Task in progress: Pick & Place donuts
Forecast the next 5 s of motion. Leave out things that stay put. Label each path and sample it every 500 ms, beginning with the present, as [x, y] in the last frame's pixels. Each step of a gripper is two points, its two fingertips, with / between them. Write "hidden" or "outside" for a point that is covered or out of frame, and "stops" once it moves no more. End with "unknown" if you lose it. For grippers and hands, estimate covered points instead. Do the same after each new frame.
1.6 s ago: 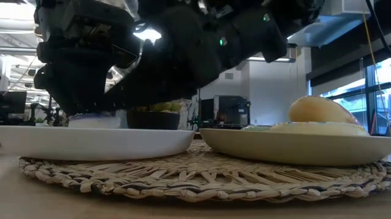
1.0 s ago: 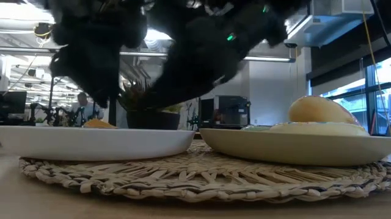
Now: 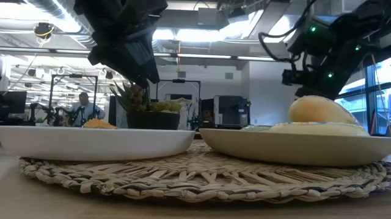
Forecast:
chocolate frosted donut: hidden hidden hidden hidden [235, 66] [225, 61] [219, 58] stops
robot's left gripper: [148, 86]/[157, 82] [148, 86]/[157, 82] [148, 87]/[156, 82] [149, 86]/[158, 81] [195, 56]/[203, 48] [211, 46]/[217, 40] [210, 49]/[216, 42] [209, 50]/[217, 42] [205, 55]/[219, 40] [201, 57]/[216, 44] [205, 55]/[215, 46]
robot's right gripper: [292, 133]/[295, 132] [293, 136]/[297, 135] [295, 143]/[298, 142] [292, 140]/[292, 139] [238, 74]/[238, 74] [220, 62]/[221, 63] [217, 54]/[217, 54] [219, 58]/[219, 58] [219, 56]/[219, 57] stops

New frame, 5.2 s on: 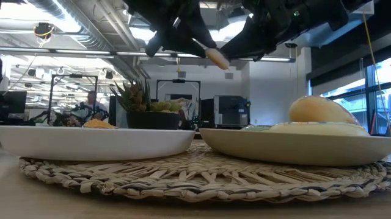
chocolate frosted donut: [218, 58] [201, 70] [184, 82] [151, 104] [142, 123] [146, 125] [143, 127] [141, 128] [141, 129] [150, 134] [153, 135]
robot's left gripper: [207, 55]/[214, 49] [210, 53]/[211, 53] [182, 75]/[182, 75] [152, 92]/[152, 92] [138, 114]/[139, 113] [147, 110]/[149, 108] [144, 118]/[147, 116] [140, 120]/[145, 116] [136, 124]/[145, 117] [129, 127]/[138, 121] [142, 101]/[149, 92]
robot's right gripper: [218, 54]/[218, 55] [219, 53]/[218, 55] [250, 48]/[248, 52] [256, 56]/[255, 61] [256, 55]/[255, 60] [256, 56]/[255, 60] [256, 56]/[255, 61] [256, 56]/[255, 61] [256, 56]/[255, 61] [256, 56]/[255, 61] [261, 64]/[260, 67]

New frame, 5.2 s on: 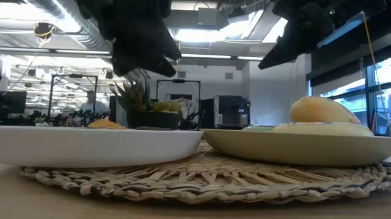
chocolate frosted donut: [153, 135] [153, 135] [153, 135] [153, 135] [149, 135] [143, 135] [137, 135] stops
robot's left gripper: [174, 74]/[179, 60] [187, 87]/[186, 77] [184, 95]/[181, 88] [184, 123]/[180, 120] [174, 132]/[170, 132] [165, 127]/[161, 128] [151, 129]/[146, 131] [155, 113]/[152, 113] [166, 104]/[170, 105] [199, 88]/[203, 83] [209, 80]/[212, 73]
robot's right gripper: [261, 64]/[260, 67] [261, 63]/[259, 67] [261, 64]/[259, 67] [258, 60]/[257, 64] [258, 59]/[257, 64] [258, 60]/[257, 64] [261, 64]/[260, 67] [270, 75]/[268, 77] [335, 114]/[332, 114] [362, 123]/[363, 123] [378, 144]/[377, 143]

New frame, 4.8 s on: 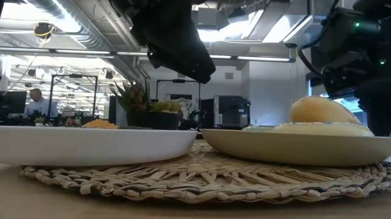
chocolate donut with sprinkles: hidden hidden hidden hidden hidden hidden [283, 94] [248, 67] [244, 67] stops
robot's left gripper: [208, 80]/[212, 73] [209, 80]/[212, 73] [208, 81]/[211, 75] [207, 82]/[210, 76] [206, 82]/[208, 77] [206, 80]/[208, 74] [216, 76]/[224, 73] [239, 55]/[246, 50] [234, 61]/[241, 57] [233, 61]/[241, 57] [228, 64]/[243, 56]
robot's right gripper: [380, 143]/[379, 142] [375, 144]/[375, 143] [362, 141]/[365, 142] [344, 137]/[348, 139] [351, 145]/[355, 146] [350, 145]/[350, 145] [277, 83]/[277, 83] [249, 66]/[249, 66] stops

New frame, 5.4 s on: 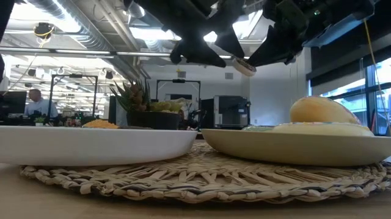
chocolate donut with sprinkles: [244, 66] [243, 67] [242, 68] [242, 68] [241, 69] [197, 74] [142, 81] [125, 92] [118, 104] [113, 113] [110, 116]
robot's left gripper: [225, 64]/[242, 56] [223, 72]/[236, 66] [228, 68]/[239, 63] [232, 66]/[236, 64] [233, 66]/[235, 65] [193, 70]/[194, 69] [130, 63]/[131, 61] [111, 99]/[112, 98] [110, 106]/[111, 105] [111, 106]/[112, 104] [102, 112]/[105, 108]
robot's right gripper: [247, 65]/[247, 65] [246, 64]/[246, 64] [245, 62]/[245, 62] [245, 62]/[245, 62] [245, 61]/[245, 63] [257, 44]/[257, 50] stops

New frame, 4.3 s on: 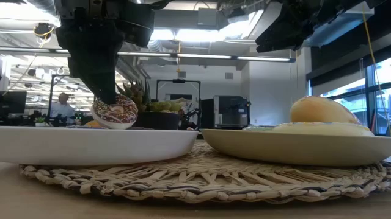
chocolate donut with sprinkles: [114, 111] [111, 114] [109, 117] stops
robot's left gripper: [112, 106]/[112, 104] [106, 109]/[109, 105] [103, 109]/[106, 105] [33, 65]/[31, 55] outside outside outside outside outside outside outside
robot's right gripper: [256, 43]/[257, 50] [257, 43]/[258, 51] [258, 43]/[258, 51] [259, 45]/[259, 52] [259, 46]/[259, 52] [259, 46]/[258, 53] [254, 55]/[255, 61] [254, 54]/[254, 60] [254, 54]/[254, 60] [254, 54]/[254, 60] [249, 46]/[249, 52]

